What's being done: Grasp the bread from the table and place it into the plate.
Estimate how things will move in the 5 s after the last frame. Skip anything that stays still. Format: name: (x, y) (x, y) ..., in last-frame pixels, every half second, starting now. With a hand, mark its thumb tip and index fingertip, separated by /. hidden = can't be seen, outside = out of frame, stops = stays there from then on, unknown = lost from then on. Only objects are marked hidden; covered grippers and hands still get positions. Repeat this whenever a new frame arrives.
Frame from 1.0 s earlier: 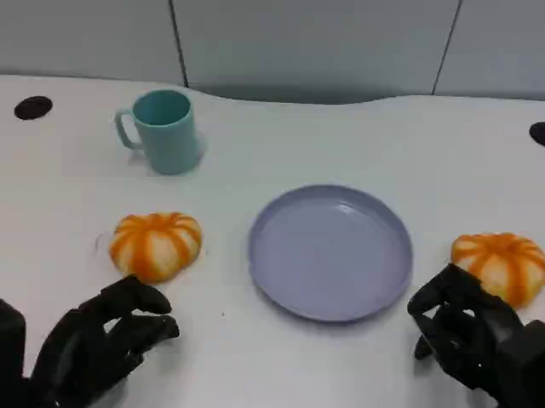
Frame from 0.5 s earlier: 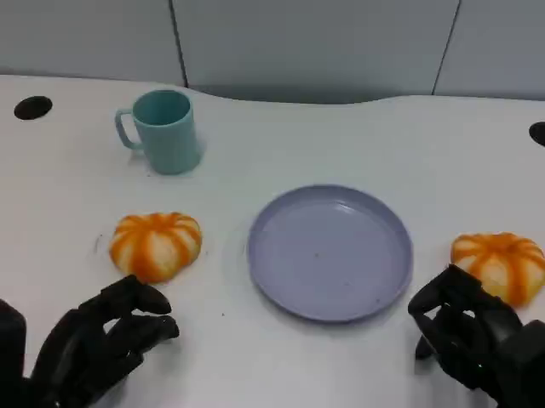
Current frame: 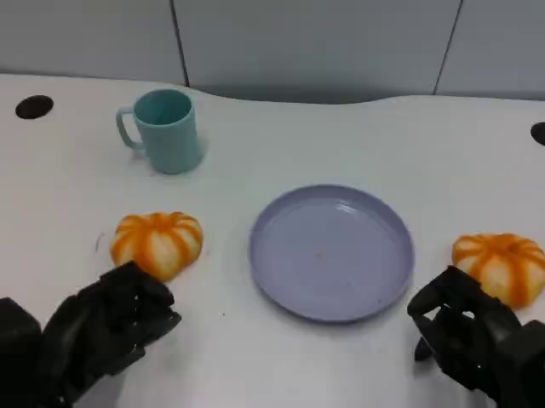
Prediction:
orange striped bread bun: (156, 247) (156, 247) (156, 247) (158, 244) (163, 240) (169, 237) (189, 187) (297, 175) (318, 218) (336, 252) (336, 252)
left black robot hand: (178, 318)/(170, 300) (180, 286)/(195, 236) (147, 273)/(180, 187) (147, 276)/(172, 207) (156, 274)/(175, 213) (163, 269)/(175, 215) (199, 233)/(190, 168) (277, 218)/(301, 154) (291, 241)/(324, 176) (302, 254)/(338, 184) (298, 226)/(320, 139)
right black robot hand: (416, 318)/(410, 309) (411, 318)/(405, 309) (406, 318)/(401, 309) (407, 318)/(402, 310) (409, 319)/(403, 311) (410, 321)/(404, 313) (407, 320)/(402, 311) (399, 320)/(394, 311) stops

